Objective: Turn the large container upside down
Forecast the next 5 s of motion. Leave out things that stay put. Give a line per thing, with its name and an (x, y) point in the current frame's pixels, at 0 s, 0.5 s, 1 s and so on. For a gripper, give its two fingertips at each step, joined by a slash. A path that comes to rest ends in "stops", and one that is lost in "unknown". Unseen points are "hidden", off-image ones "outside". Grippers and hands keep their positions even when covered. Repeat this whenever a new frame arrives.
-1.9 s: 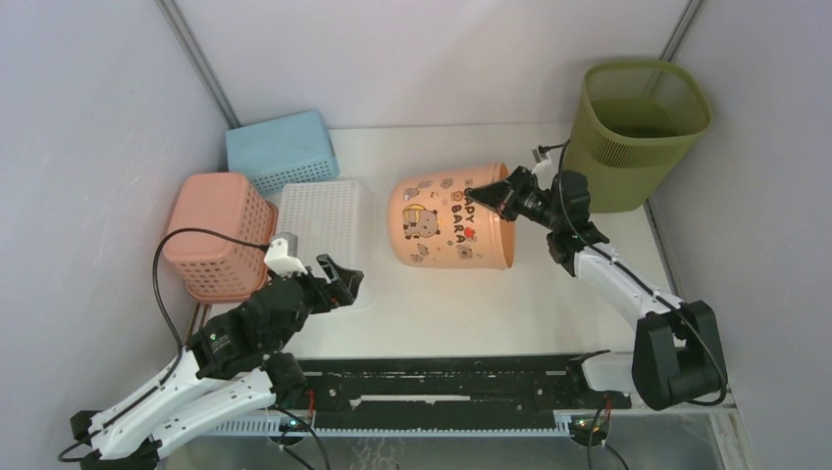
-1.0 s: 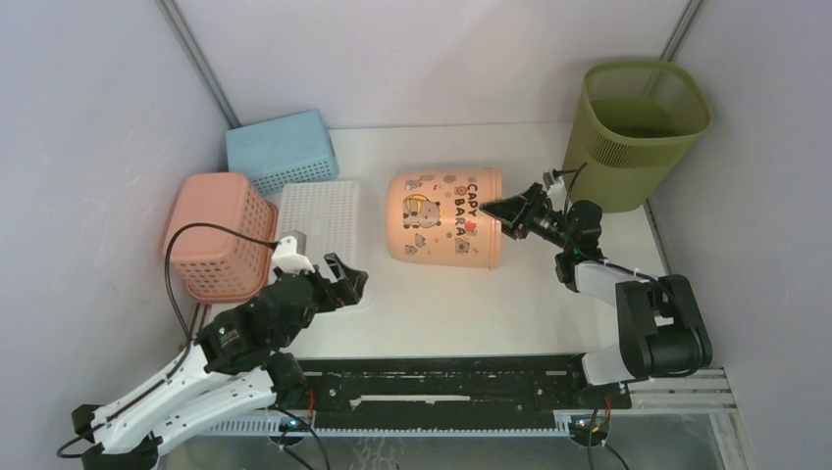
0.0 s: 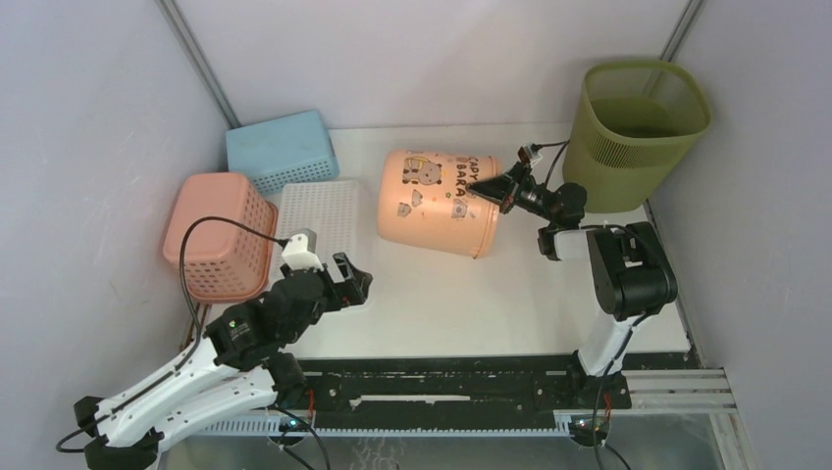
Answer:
orange capybara bucket: (439, 203) (439, 141) (428, 107) (395, 100) (391, 116) (367, 127) (375, 133) (376, 134) (376, 134) (380, 138) (394, 152)
robot's left gripper: (334, 281)/(369, 275) (331, 281)/(366, 276) (325, 283)/(360, 278) (321, 284)/(356, 279) (320, 285)/(355, 279) (321, 285)/(356, 280) (321, 285)/(357, 279) (321, 284)/(356, 278) (317, 284)/(350, 278) (315, 285)/(349, 279) (322, 281)/(357, 275)
robot's right gripper: (467, 186)/(467, 186) (477, 131)/(477, 131) (464, 102)/(464, 102) (433, 98)/(433, 98) (428, 120)/(428, 120) (437, 134)/(430, 143) (430, 121)/(429, 131) (389, 129)/(399, 140) (390, 133)/(402, 143) (379, 135)/(385, 141) (405, 147)/(405, 147)

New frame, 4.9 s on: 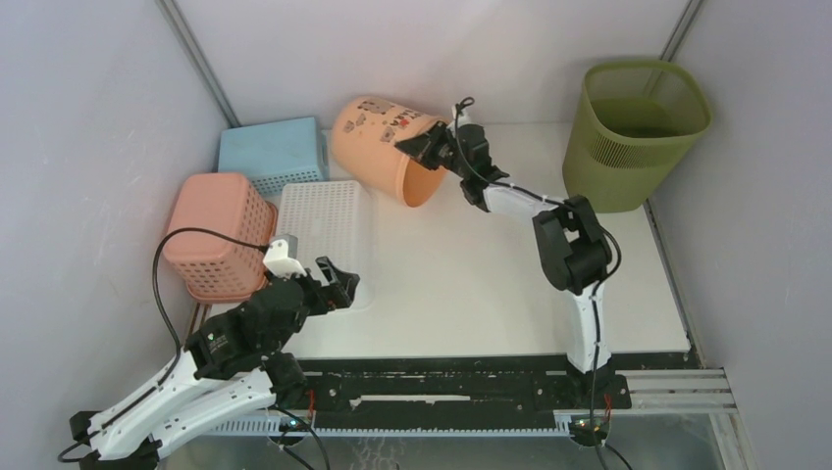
orange capybara bucket: (389, 149) (414, 162) (423, 161) (416, 143) (404, 113) (396, 108) (397, 115) (404, 120) (409, 121) (427, 130) (437, 142)
robot's left gripper: (322, 281)/(356, 275) (328, 279)/(362, 274) (328, 280)/(362, 274) (325, 273)/(360, 268) (300, 156)/(332, 135) (305, 147)/(330, 123) (308, 130)/(332, 105) (321, 77)/(343, 53) (369, 84)/(390, 66) (388, 87)/(410, 72) (388, 99)/(411, 83)
robot's right gripper: (400, 144)/(400, 144) (431, 169)/(435, 173) (424, 160)/(427, 163) (428, 142)/(428, 142) (430, 116)/(430, 116) (424, 107)/(424, 107) (427, 124)/(427, 124) (432, 131)/(431, 131) (436, 134)/(436, 134) (461, 158)/(456, 171) (468, 176)/(471, 198)

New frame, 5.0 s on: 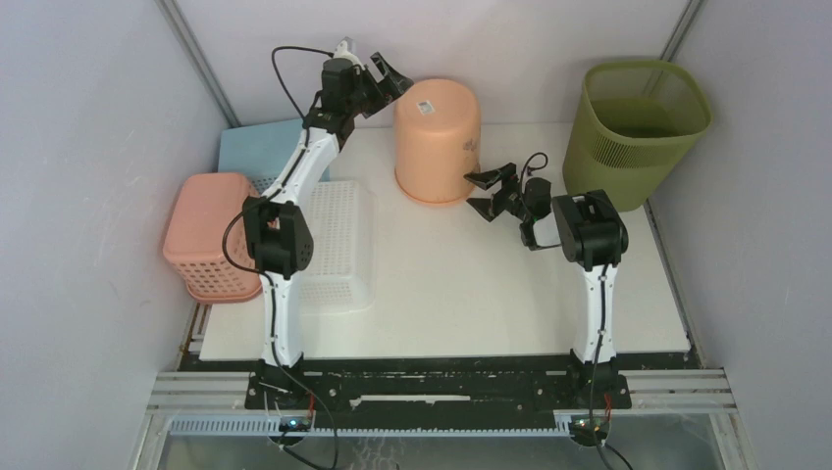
orange capybara bucket: (437, 142) (439, 143) (425, 136) (382, 126) (372, 123) stops
robot's left gripper: (388, 98)/(411, 83) (375, 102)/(400, 85) (344, 174)/(372, 160) (333, 206)/(362, 194) (333, 220)/(362, 209) (328, 241)/(356, 234) (335, 258)/(362, 251) (334, 271)/(358, 267) (335, 273)/(359, 268) (350, 263)/(375, 256) (355, 266)/(380, 260)
robot's right gripper: (467, 175)/(469, 197) (478, 188)/(490, 208) (465, 154)/(473, 166) (380, 153)/(387, 163) (415, 156)/(424, 169) (407, 222)/(426, 222) (455, 267)/(479, 261) (492, 295)/(516, 287) (482, 294)/(505, 288) (516, 163)/(548, 169) (573, 103)/(607, 111)

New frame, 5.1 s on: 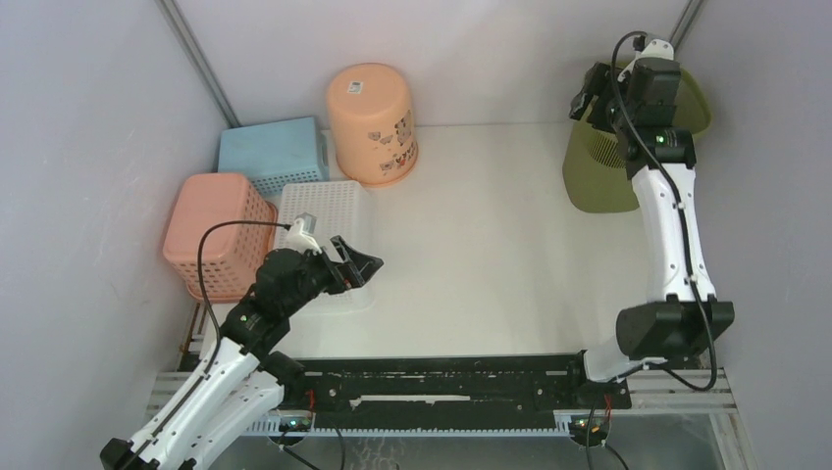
large green slotted bin: (633, 135) (633, 135) (633, 135) (633, 135) (633, 135) (628, 139) (601, 155) (536, 178) (530, 180) (525, 182) (519, 183)
robot's left gripper: (355, 267)/(380, 261) (357, 270)/(383, 264) (359, 276)/(385, 270) (359, 277)/(385, 272) (359, 277)/(385, 272) (357, 279)/(383, 275) (356, 279)/(382, 276) (357, 281)/(383, 277) (361, 279)/(387, 275) (364, 279)/(391, 275) (350, 221)/(383, 219)
robot's right gripper: (576, 102)/(608, 111) (576, 89)/(607, 99) (582, 87)/(612, 97) (575, 105)/(600, 113) (574, 110)/(595, 113) (580, 126)/(582, 126) (547, 136)/(547, 136) (478, 186)/(478, 186) (474, 196)/(474, 196) (456, 220)/(456, 220) (454, 228)/(480, 212)

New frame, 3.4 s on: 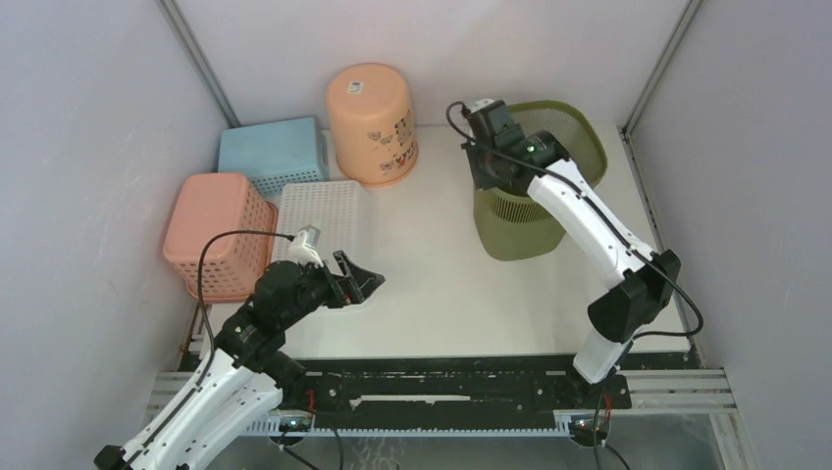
large green slotted bin: (537, 178) (531, 180) (525, 181) (520, 183) (514, 185) (508, 187) (503, 188) (497, 190) (491, 192) stops
robot's left gripper: (357, 281)/(383, 277) (360, 279)/(386, 275) (364, 279)/(390, 274) (352, 237)/(384, 235) (378, 167)/(415, 173) (403, 138)/(439, 149) (434, 137)/(465, 152) (435, 157)/(466, 174) (428, 178)/(462, 193) (433, 170)/(469, 185) (430, 171)/(465, 187)
robot's right gripper: (484, 179)/(484, 179) (474, 195)/(474, 195) (458, 216)/(458, 216) (450, 233)/(474, 217) (531, 176)/(563, 178) (553, 219)/(575, 228) (552, 209)/(571, 219) (558, 196)/(576, 206) (557, 164)/(573, 174) (567, 160)/(589, 172) (537, 167)/(561, 176)

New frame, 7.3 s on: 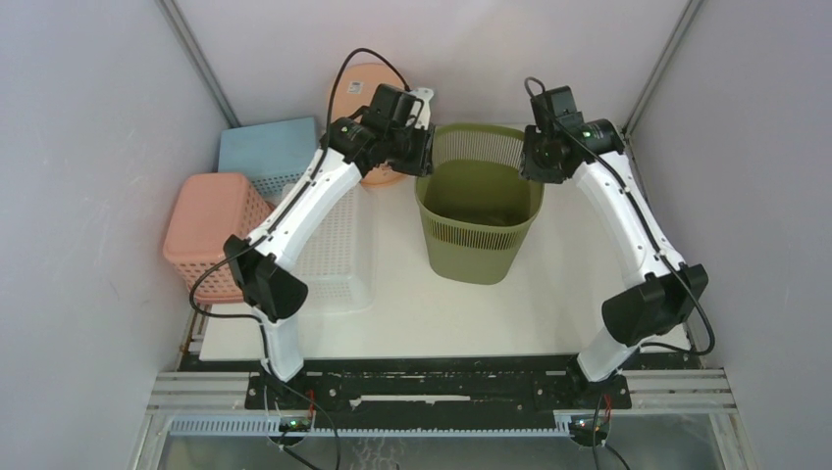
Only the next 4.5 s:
large green slotted bin: (478, 203) (481, 196) (484, 190) (486, 187) (484, 192) (484, 194) (485, 194) (484, 195) (483, 182) (482, 170)
robot's left gripper: (423, 169)/(433, 171) (424, 160)/(424, 160) (435, 164)/(435, 164) (436, 188)/(451, 191) (433, 218)/(448, 221) (423, 230)/(442, 233) (421, 248)/(441, 250) (415, 215)/(438, 219) (424, 203)/(442, 207) (434, 186)/(434, 186)
robot's right gripper: (524, 178)/(538, 179) (534, 176)/(534, 176) (546, 178)/(546, 178) (539, 192)/(546, 193) (523, 232)/(539, 236) (512, 243)/(534, 248) (509, 263)/(529, 267) (527, 245)/(546, 249) (528, 215)/(543, 217) (533, 202)/(533, 202)

